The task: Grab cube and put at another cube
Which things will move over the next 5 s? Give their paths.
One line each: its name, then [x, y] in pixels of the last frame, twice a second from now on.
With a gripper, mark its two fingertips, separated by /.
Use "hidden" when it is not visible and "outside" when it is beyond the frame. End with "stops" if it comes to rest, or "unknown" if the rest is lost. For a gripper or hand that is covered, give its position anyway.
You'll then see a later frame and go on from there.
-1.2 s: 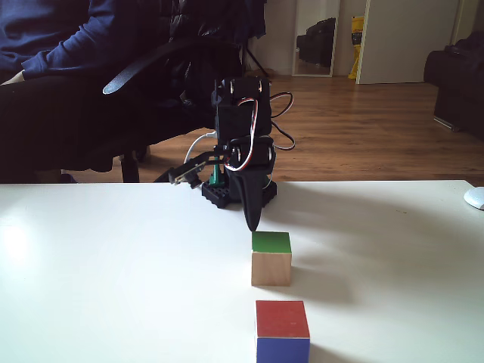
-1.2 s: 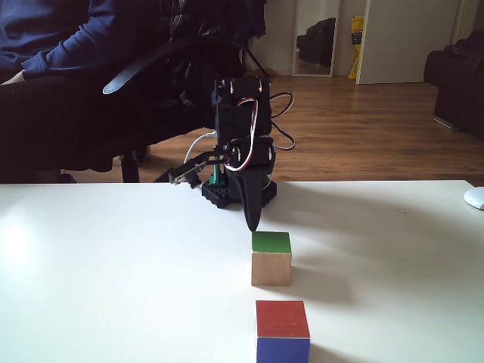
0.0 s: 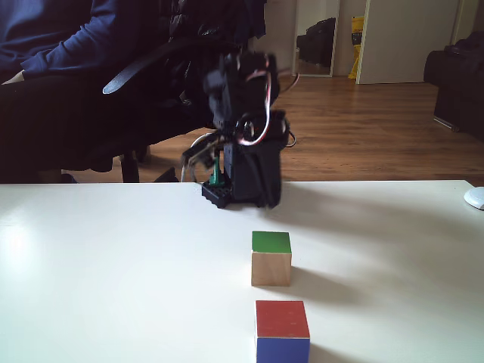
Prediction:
wooden cube with green top: [271, 259] [271, 259] [271, 259] [271, 259] [269, 259] [266, 259] [289, 218] [311, 228] [299, 256] [287, 276] [280, 284]
gripper: [273, 209]/[276, 208] [278, 192]/[285, 197] [268, 208]/[268, 235] [266, 226]/[265, 260] [265, 248]/[264, 287] [263, 255]/[261, 279] [284, 219]/[284, 235] [309, 228]/[310, 245] [291, 252]/[286, 274] [288, 271]/[281, 296] [276, 283]/[267, 309]

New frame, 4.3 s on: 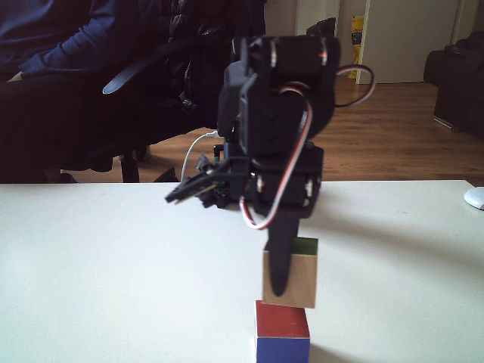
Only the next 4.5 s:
wooden cube with green top: [290, 271] [283, 280] [276, 289] [278, 294] stops
gripper: [287, 267]/[280, 291] [287, 276]/[280, 301] [273, 283]/[264, 309] [279, 281]/[266, 322] [315, 206]/[315, 231] [300, 82]/[306, 32] [286, 171]/[295, 144] [280, 213]/[287, 202] [276, 231]/[276, 231] [267, 232]/[267, 232]

